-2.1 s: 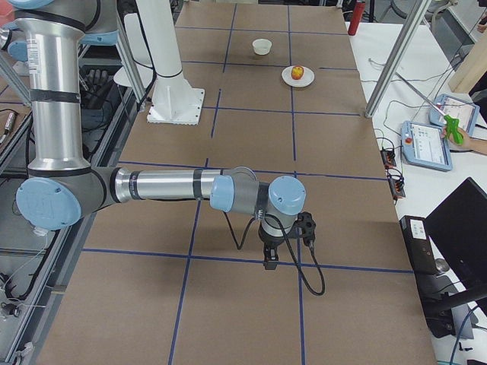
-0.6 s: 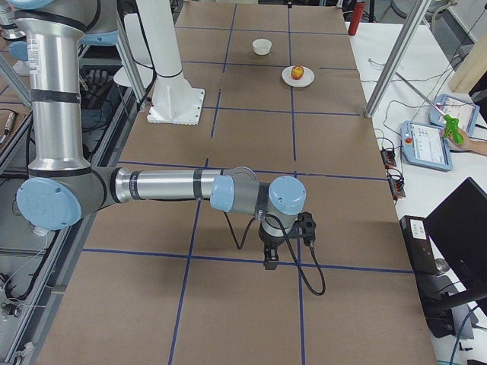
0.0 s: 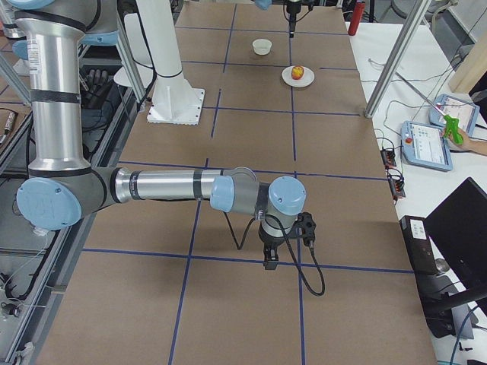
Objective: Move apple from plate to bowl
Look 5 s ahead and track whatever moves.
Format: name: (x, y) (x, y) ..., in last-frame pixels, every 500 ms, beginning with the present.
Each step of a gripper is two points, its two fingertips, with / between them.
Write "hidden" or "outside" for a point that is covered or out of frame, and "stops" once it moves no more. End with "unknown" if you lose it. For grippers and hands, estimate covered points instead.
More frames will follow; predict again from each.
red-yellow apple: (298, 72) (298, 72) (297, 73) (297, 73) (298, 70) (301, 64) (304, 57) (294, 48) (278, 36) (264, 29) (264, 37)
right gripper: (291, 37)/(292, 32) (294, 57)/(295, 51) (296, 64)/(297, 59) (299, 71)/(299, 66) (301, 72)/(301, 67) (303, 66)/(303, 61) (305, 59)/(305, 55) (295, 50)/(295, 45) (277, 39)/(277, 35) (263, 32)/(263, 27) (263, 40)/(263, 35)

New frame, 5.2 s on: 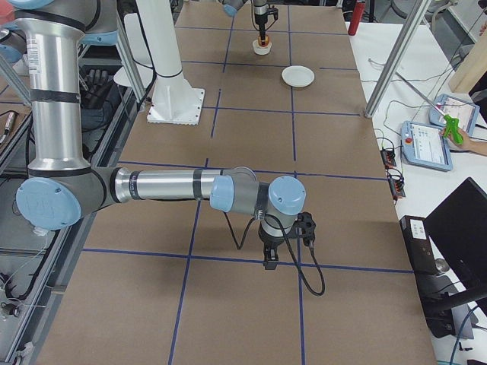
right gripper: (263, 43)/(263, 39) (262, 44)/(262, 39) (262, 45)/(262, 39) (269, 35)/(269, 30) (278, 23)/(278, 19) (284, 15)/(285, 11) outside outside outside outside outside

